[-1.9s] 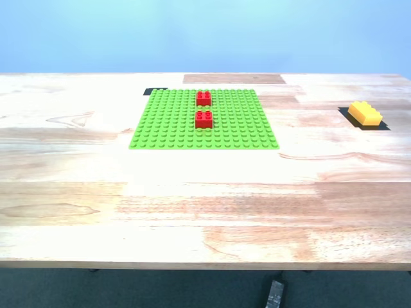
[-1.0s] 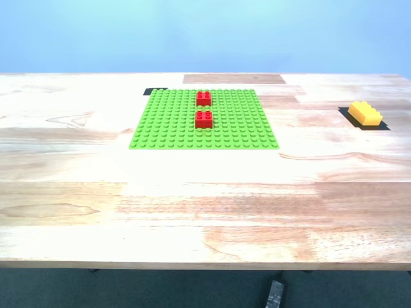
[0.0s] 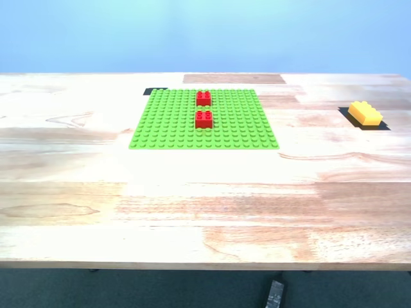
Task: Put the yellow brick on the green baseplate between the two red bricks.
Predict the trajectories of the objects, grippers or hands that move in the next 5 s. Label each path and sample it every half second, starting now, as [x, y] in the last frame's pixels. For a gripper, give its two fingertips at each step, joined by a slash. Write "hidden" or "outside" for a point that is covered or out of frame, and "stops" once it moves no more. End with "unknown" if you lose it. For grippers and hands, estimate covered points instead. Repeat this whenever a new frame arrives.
yellow brick: [365, 114] [365, 114] [365, 114] [365, 114] [365, 114] [365, 114] [364, 114] [364, 108] [346, 63] [296, 55] [258, 71]
black gripper: outside outside outside [363, 66]/[396, 64] [357, 100]/[387, 99] [350, 117]/[378, 113] [352, 119]/[374, 114] [357, 112]/[373, 107] [342, 70]/[353, 64] [297, 63]/[301, 56] [262, 79]/[262, 71]

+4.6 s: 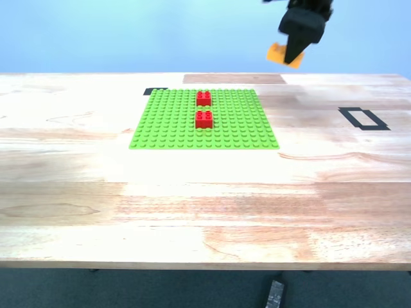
yellow brick: [285, 55] [252, 75] [218, 94] [205, 102] [205, 103] [205, 104] [202, 104] [201, 103] [202, 104] [205, 107] [205, 108]
black gripper: [287, 64]/[289, 56] [255, 83]/[256, 75] [223, 101]/[222, 93] [210, 110]/[208, 101] [210, 111]/[208, 102] [209, 112]/[207, 103] [206, 112]/[205, 103] [204, 111]/[204, 102] [205, 110]/[204, 101] [202, 109]/[203, 99] [201, 97]/[203, 87]

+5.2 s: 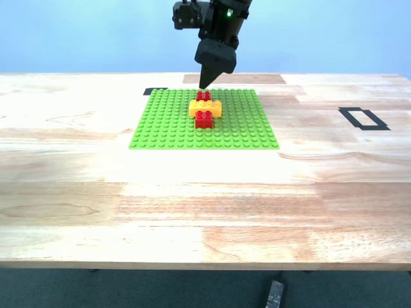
black gripper: [202, 89]/[203, 80] [204, 93]/[204, 87] [205, 97]/[205, 93] [204, 100]/[204, 98] [203, 104]/[203, 102] [203, 105]/[203, 103] [207, 82]/[207, 80] outside outside outside outside

